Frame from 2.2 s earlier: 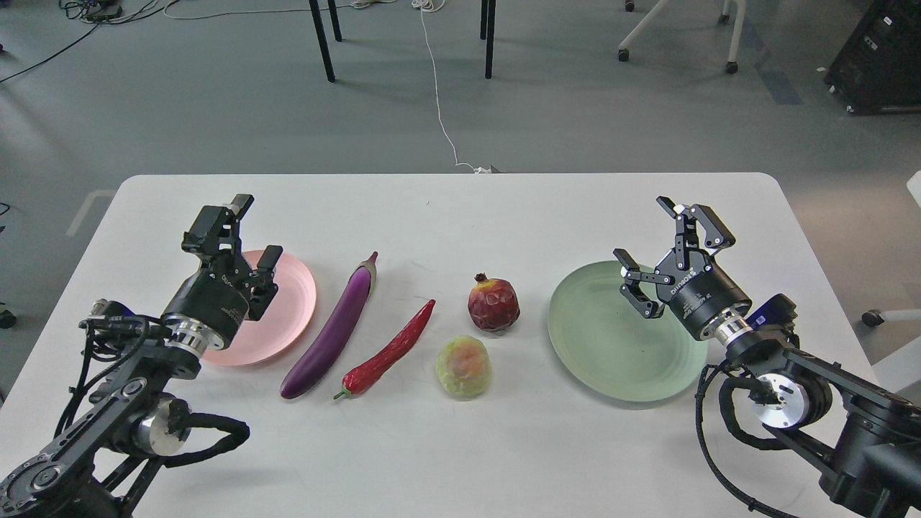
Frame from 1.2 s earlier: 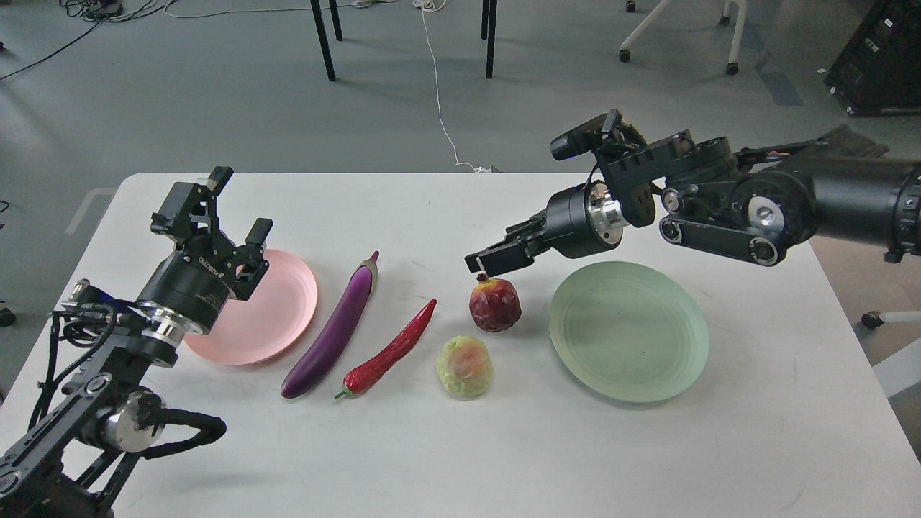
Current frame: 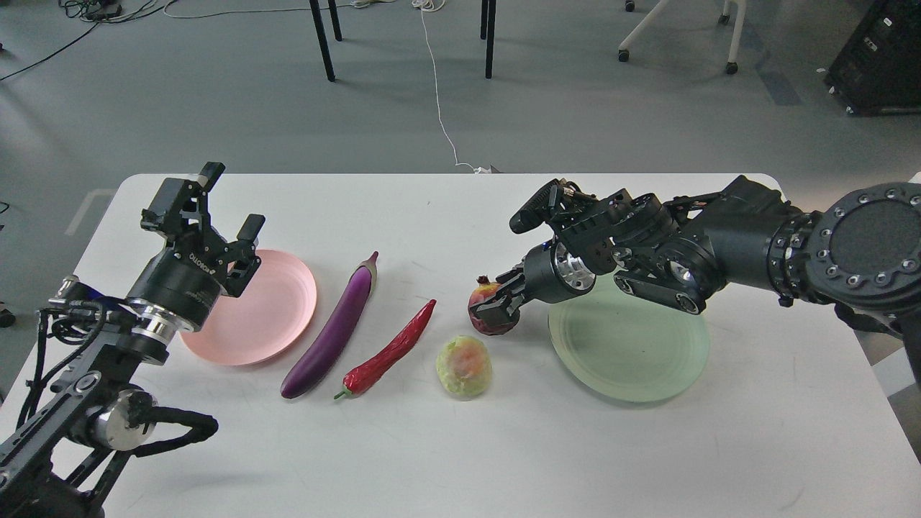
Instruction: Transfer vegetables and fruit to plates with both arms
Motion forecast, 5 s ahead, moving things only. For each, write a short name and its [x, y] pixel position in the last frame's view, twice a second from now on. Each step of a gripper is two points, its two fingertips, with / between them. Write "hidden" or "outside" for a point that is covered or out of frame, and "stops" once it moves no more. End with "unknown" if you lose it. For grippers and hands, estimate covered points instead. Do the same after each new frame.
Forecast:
dark red pomegranate: [494, 307] [554, 297] [639, 291] [659, 315] stops
yellow-green peach: [463, 367] [463, 367] [463, 367] [463, 367] [465, 365] [469, 360] [498, 338] [566, 313] [596, 340] stops
robot's left gripper: [223, 167]/[265, 215] [219, 166]/[259, 214] [222, 166]/[262, 215] [222, 163]/[263, 212] [220, 170]/[261, 219] [219, 170]/[260, 219] [215, 168]/[256, 217] [218, 168]/[260, 217] [216, 167]/[257, 216] [292, 174]/[294, 210] [398, 297]/[359, 266]
robot's right gripper: [481, 310]/[496, 294] [552, 247]/[568, 230] [621, 297]/[655, 268] [508, 296]/[541, 264] [445, 369]/[472, 328] [466, 363]/[482, 340] [442, 332]/[456, 312] [575, 316]/[591, 293] [541, 263]/[576, 236] [627, 146]/[605, 200] [679, 183]/[642, 231]

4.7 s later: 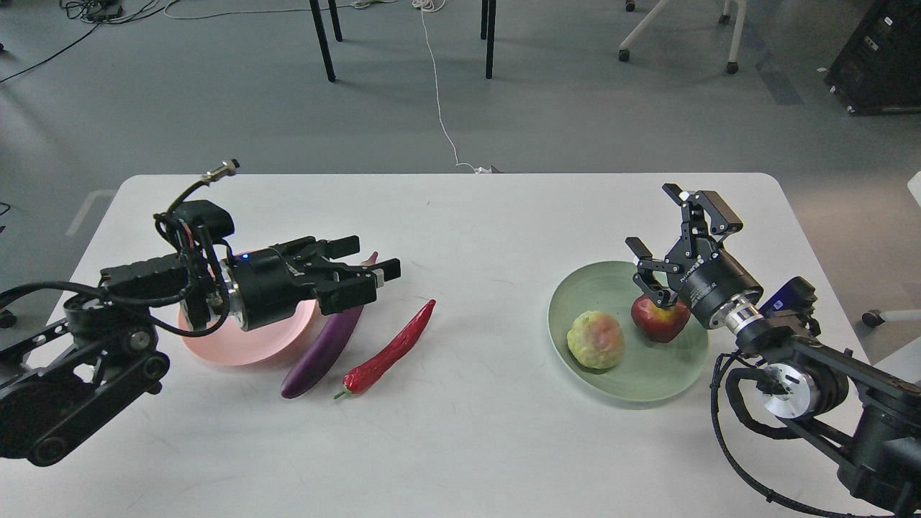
purple eggplant: [334, 328] [334, 328] [334, 328] [327, 326] [318, 300] [232, 296] [236, 312] stops
red chili pepper: [389, 353] [389, 353] [389, 353] [389, 353] [389, 353] [389, 353] [389, 353] [389, 353] [389, 353] [376, 348] [286, 295]
robot's left gripper: [395, 265]/[358, 250] [387, 290]/[349, 261] [369, 297]/[341, 277] [361, 310]/[345, 299] [356, 286]/[350, 283] [266, 285]/[224, 271] [309, 279]/[265, 256] [397, 346]/[362, 316] [391, 365]/[380, 356] [369, 365]/[366, 363] [284, 312]/[268, 302]
robot's right gripper: [666, 185]/[631, 234] [682, 179]/[644, 228] stops

